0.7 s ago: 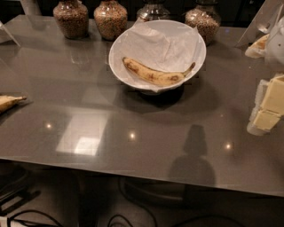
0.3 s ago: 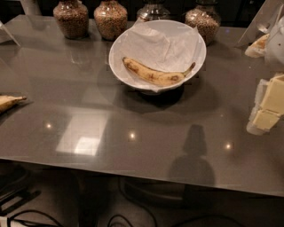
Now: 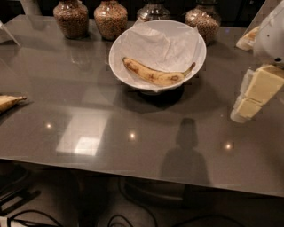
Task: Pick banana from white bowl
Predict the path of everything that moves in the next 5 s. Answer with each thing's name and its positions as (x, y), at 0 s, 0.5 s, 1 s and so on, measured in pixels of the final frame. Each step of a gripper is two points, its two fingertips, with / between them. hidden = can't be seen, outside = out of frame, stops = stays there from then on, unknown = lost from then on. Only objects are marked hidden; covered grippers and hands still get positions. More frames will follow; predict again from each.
robot gripper with yellow fingers: (241, 118)/(236, 116) (203, 92)/(200, 89) (170, 73)/(168, 70) (150, 63)/(148, 59) (150, 62)/(149, 58) (150, 68)/(151, 62) (150, 75)/(153, 67) (147, 81)/(153, 69) (146, 84)/(154, 71) (148, 85)/(154, 74) (150, 85)/(154, 75)

